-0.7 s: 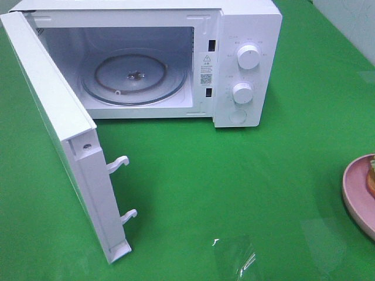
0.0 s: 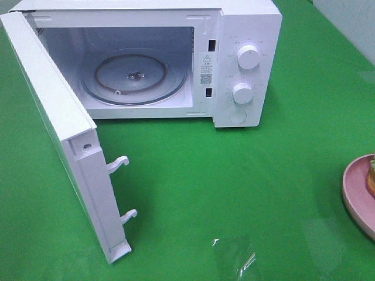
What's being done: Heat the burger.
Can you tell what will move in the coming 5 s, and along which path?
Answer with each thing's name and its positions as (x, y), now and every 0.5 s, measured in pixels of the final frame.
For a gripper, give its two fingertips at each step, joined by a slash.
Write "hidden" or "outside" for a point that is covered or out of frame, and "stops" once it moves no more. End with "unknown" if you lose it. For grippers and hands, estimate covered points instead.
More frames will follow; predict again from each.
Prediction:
white microwave door: (64, 130) (64, 130) (64, 130) (69, 126) (93, 107) (117, 86) (119, 76) (120, 74) stops
black robot gripper: outside outside outside outside outside (115, 101)/(127, 132) (156, 82)/(175, 109) (180, 76)/(203, 100) (178, 80)/(200, 100) (192, 94)/(208, 112) (190, 136)/(194, 166)

